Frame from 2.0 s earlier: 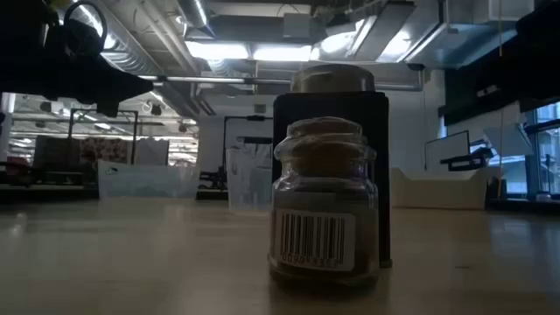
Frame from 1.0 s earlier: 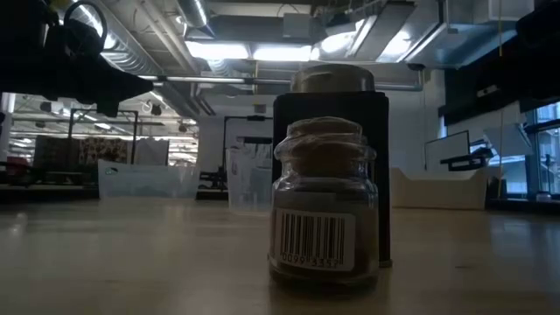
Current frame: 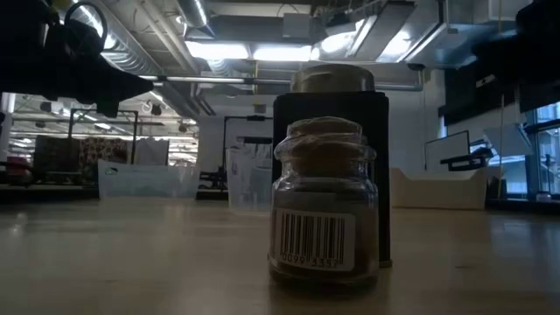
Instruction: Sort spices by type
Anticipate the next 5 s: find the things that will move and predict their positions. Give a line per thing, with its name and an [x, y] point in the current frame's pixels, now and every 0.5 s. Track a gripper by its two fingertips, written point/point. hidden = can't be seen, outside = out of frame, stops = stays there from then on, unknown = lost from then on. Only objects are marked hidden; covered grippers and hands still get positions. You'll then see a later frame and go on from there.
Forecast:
tall spice bottle with beige lid: [333, 159] [333, 159] [333, 159] [333, 159] [333, 159] [333, 159] [333, 159] [333, 159] [318, 131] [320, 92] hidden
robot's left gripper: [152, 88]/[152, 88] [153, 72]/[153, 72] [153, 72]/[153, 72] [153, 72]/[153, 72] [153, 72]/[153, 72] [153, 73]/[153, 73] stops
robot's right gripper: [476, 47]/[473, 48] [449, 42]/[447, 44] [391, 23]/[389, 25] outside/[320, 23] outside/[300, 64] [338, 22]/[304, 82] [328, 72]/[296, 121] [323, 91]/[299, 126] [302, 53]/[288, 97] [303, 17]/[298, 51] [308, 65]/[314, 77]

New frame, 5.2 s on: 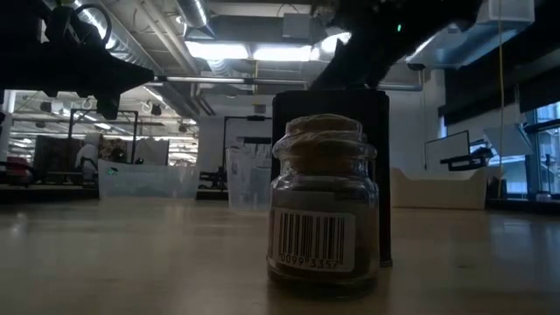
robot's left gripper: [153, 78]/[153, 78] [154, 78]/[154, 78] [154, 78]/[154, 78] [154, 77]/[153, 76] [155, 57]/[143, 33] outside outside outside outside outside outside
robot's right gripper: [311, 95]/[319, 102] [315, 135]/[326, 140] [310, 153]/[324, 157] [317, 112]/[326, 123] [335, 67]/[336, 86] [348, 43]/[340, 71] [346, 52]/[339, 80] [340, 66]/[334, 93] [324, 67]/[321, 95] stops

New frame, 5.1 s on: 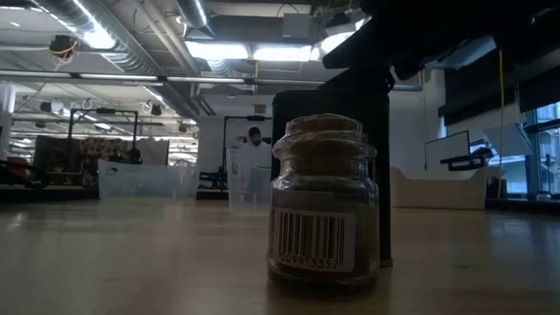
tall spice bottle with yellow-brown label: hidden hidden hidden hidden hidden hidden hidden hidden [103, 58] [168, 56] [235, 79]
robot's left gripper: outside outside outside outside outside outside outside outside [70, 94]/[36, 67] [199, 57]/[200, 43] [248, 78]/[258, 71]
robot's right gripper: [324, 66]/[320, 93] [324, 66]/[320, 93] [325, 67]/[321, 94] [325, 69]/[321, 95] [326, 71]/[322, 96] [326, 71]/[322, 96] [326, 71]/[322, 96] [326, 71]/[322, 96] [327, 73]/[322, 97] [330, 80]/[325, 102] [332, 84]/[326, 105]

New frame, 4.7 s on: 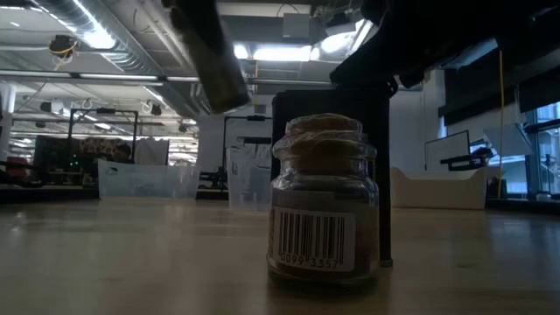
tall spice bottle with yellow-brown label: [211, 54] [251, 95] [252, 151] [252, 169] stops
black rectangular spice tin: [332, 179] [332, 179] [332, 179] [332, 179] [332, 179] [332, 179] [332, 179] [332, 179] [332, 179] [330, 167] [323, 138]
robot's left gripper: [222, 64]/[227, 55] [255, 97]/[267, 91] [254, 143]/[265, 145] [255, 156]/[265, 159] [256, 134]/[269, 136] [238, 87]/[245, 77] [231, 40]/[224, 9] [261, 76]/[253, 39] [304, 117]/[299, 78] [320, 147]/[324, 121] [315, 153]/[316, 147]
robot's right gripper: [331, 81]/[325, 103] [332, 85]/[326, 105] [334, 87]/[327, 107] [335, 90]/[328, 109] [336, 91]/[329, 110] [334, 89]/[328, 108] [332, 85]/[326, 105] stops

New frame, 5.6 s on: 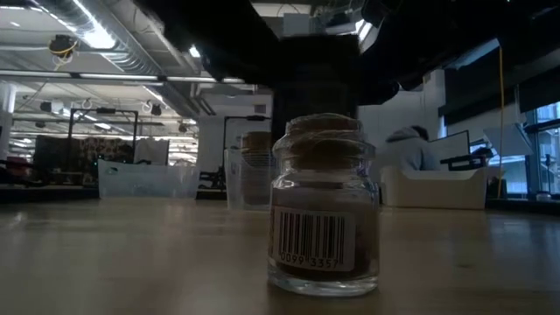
black rectangular spice tin: [315, 103] [267, 95] [219, 88] [171, 80] [175, 112] [179, 145] [184, 178] stops
robot's left gripper: [294, 83]/[294, 73] [217, 35]/[219, 28] [173, 44]/[181, 44] [161, 70]/[171, 73] [181, 110]/[190, 113] [181, 148]/[191, 152] [181, 161]/[190, 165] [178, 159]/[193, 165] [187, 144]/[202, 149] [232, 136]/[244, 136] [255, 152]/[267, 150]
robot's right gripper: [330, 89]/[327, 106] [331, 92]/[328, 108] [331, 92]/[328, 108] [332, 83]/[325, 94] [361, 127]/[347, 121] [376, 163]/[359, 149] [376, 169]/[360, 156] stops

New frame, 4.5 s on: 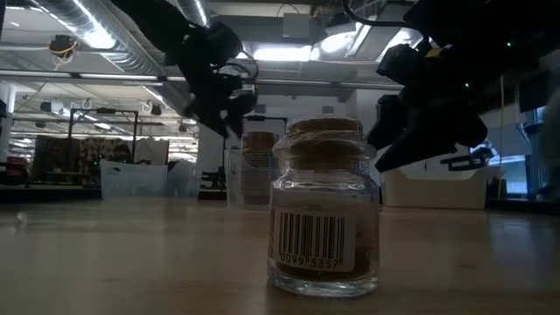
black rectangular spice tin: hidden hidden hidden hidden hidden hidden [215, 114] [170, 134] [161, 156] [157, 167] [152, 175]
robot's left gripper: [232, 136]/[244, 136] [255, 152]/[267, 150] [259, 154]/[269, 153] [258, 175]/[268, 176] [262, 173]/[268, 173] [256, 138]/[262, 138] [212, 104]/[220, 105] [169, 123]/[177, 126] [161, 144]/[171, 146] [153, 159]/[164, 161] [151, 160]/[165, 162]

